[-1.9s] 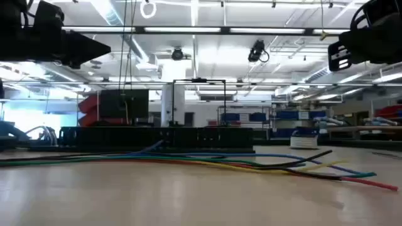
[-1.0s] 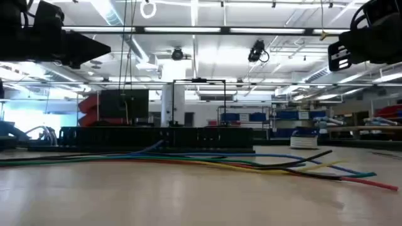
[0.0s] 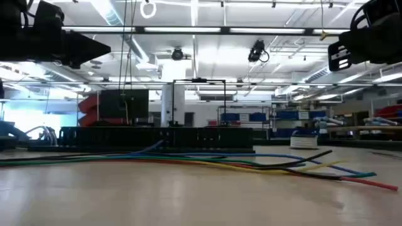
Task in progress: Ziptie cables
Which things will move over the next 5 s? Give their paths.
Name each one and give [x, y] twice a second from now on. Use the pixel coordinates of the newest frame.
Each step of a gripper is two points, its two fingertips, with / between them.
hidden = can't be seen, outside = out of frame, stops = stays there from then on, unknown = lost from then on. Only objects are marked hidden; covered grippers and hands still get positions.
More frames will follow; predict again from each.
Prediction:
left gripper: [110, 48]/[110, 51] [110, 48]/[110, 51] [110, 48]/[110, 51] [109, 45]/[109, 48] [106, 25]/[106, 28] [111, 16]/[109, 22] [121, 17]/[122, 26] [117, 11]/[118, 17] [106, 9]/[111, 22] [99, 45]/[101, 42] [96, 76]/[95, 52]
right gripper: [339, 36]/[339, 39] [339, 36]/[339, 39] [339, 34]/[339, 37] [335, 27]/[335, 30] [316, 25]/[315, 28] [301, 25]/[301, 29] [257, 31]/[256, 38] [228, 31]/[227, 39] [221, 30]/[220, 40] [220, 30]/[219, 39] [221, 33]/[221, 42]

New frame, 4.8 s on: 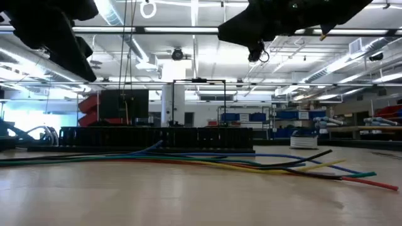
left gripper: [95, 79]/[92, 53] [98, 71]/[99, 50] [117, 70]/[116, 58] [168, 51]/[161, 47] [252, 20]/[249, 8] [376, 44]/[374, 33] outside outside outside outside outside
right gripper: [219, 28]/[218, 37] [225, 41]/[225, 50] [252, 73]/[253, 78] [283, 92]/[286, 93] [287, 41]/[289, 45] [298, 28]/[300, 32] [303, 27]/[305, 30] stops

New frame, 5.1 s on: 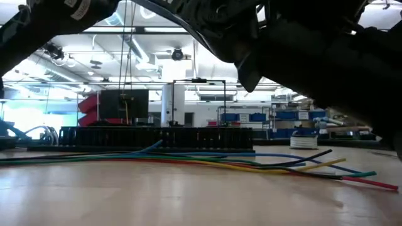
black zip tie: [388, 155] [388, 155] [383, 156] [378, 156] [378, 156] [378, 156] [376, 159] [370, 166] [364, 173] [376, 175] [378, 172]
left gripper: outside outside outside outside outside outside outside outside [316, 161]/[321, 159] [240, 88]/[244, 85] [263, 37]/[270, 27]

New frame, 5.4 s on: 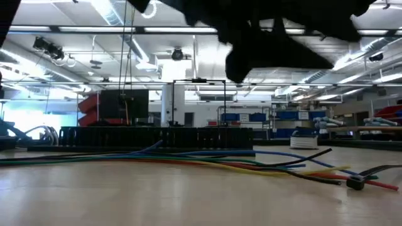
black zip tie: [378, 172] [378, 172] [374, 172] [364, 130] [353, 61] [280, 79] hidden hidden [147, 23] hidden hidden
left gripper: [332, 66]/[359, 39] [352, 141]/[388, 136] [369, 170]/[390, 170] [368, 131]/[377, 131] [356, 62]/[366, 60] [231, 59]/[236, 57] outside outside [106, 17]/[110, 16] outside outside

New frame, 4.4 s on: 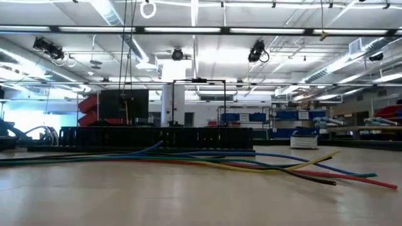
black zip tie: hidden hidden hidden hidden [229, 22] [246, 32] [265, 36] [284, 39] [259, 44] [228, 45] [220, 44]
left gripper: outside outside outside outside outside outside outside outside [183, 0]/[183, 0] [186, 0]/[186, 0] [190, 6]/[189, 4]
right gripper: outside outside [200, 0]/[201, 4] [199, 4]/[200, 8] [199, 1]/[201, 5] [210, 0]/[211, 4] [226, 0]/[228, 3] [243, 0]/[244, 2] [230, 7]/[230, 11] [204, 5]/[205, 10] [197, 3]/[199, 8]

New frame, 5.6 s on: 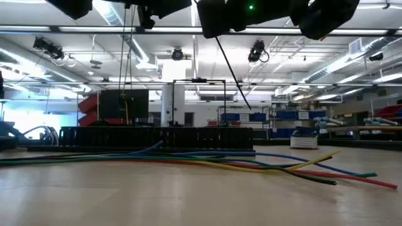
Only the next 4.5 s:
black zip tie: [220, 45] [221, 45] [220, 45] [220, 45] [220, 45] [218, 45] [217, 42] [204, 38] [201, 39] hidden
right gripper: [197, 3]/[199, 8] [197, 3]/[199, 8] [198, 3]/[199, 8] [198, 3]/[199, 8] [198, 3]/[199, 8] [197, 4]/[198, 9] [193, 10]/[194, 15] [197, 5]/[198, 9] outside outside

